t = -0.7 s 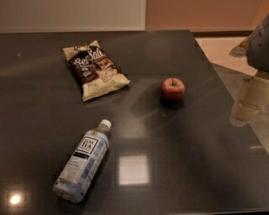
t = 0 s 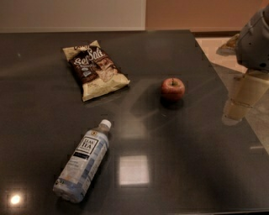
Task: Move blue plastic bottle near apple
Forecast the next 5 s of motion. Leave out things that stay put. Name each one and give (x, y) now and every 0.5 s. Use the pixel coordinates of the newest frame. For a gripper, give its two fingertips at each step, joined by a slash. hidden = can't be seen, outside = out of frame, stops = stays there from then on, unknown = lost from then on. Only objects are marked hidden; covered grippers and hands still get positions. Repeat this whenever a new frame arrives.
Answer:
blue plastic tea bottle: (84, 162) (84, 162) (84, 162) (84, 162) (84, 162) (84, 162) (84, 162) (84, 162) (84, 162) (86, 160) (91, 152)
robot gripper: (218, 52)/(229, 123) (178, 57)/(199, 124) (143, 68)/(173, 131) (116, 82)/(154, 140) (100, 95)/(142, 148) (90, 106)/(138, 154) (79, 117)/(134, 161) (71, 126)/(130, 167) (75, 135)/(116, 163) (83, 139)/(106, 156) (92, 132)/(111, 150)

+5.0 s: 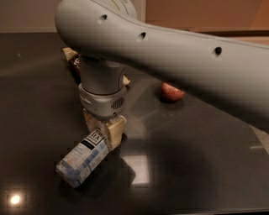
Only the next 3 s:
blue plastic tea bottle: (91, 152) (114, 132) (137, 113) (165, 107) (181, 106) (188, 108) (189, 110)
robot gripper: (92, 132)/(111, 150) (118, 114)/(133, 134) (144, 97)/(156, 118) (172, 93)/(181, 115) (188, 94)/(194, 117) (195, 97)/(199, 119) (195, 100)/(199, 121)

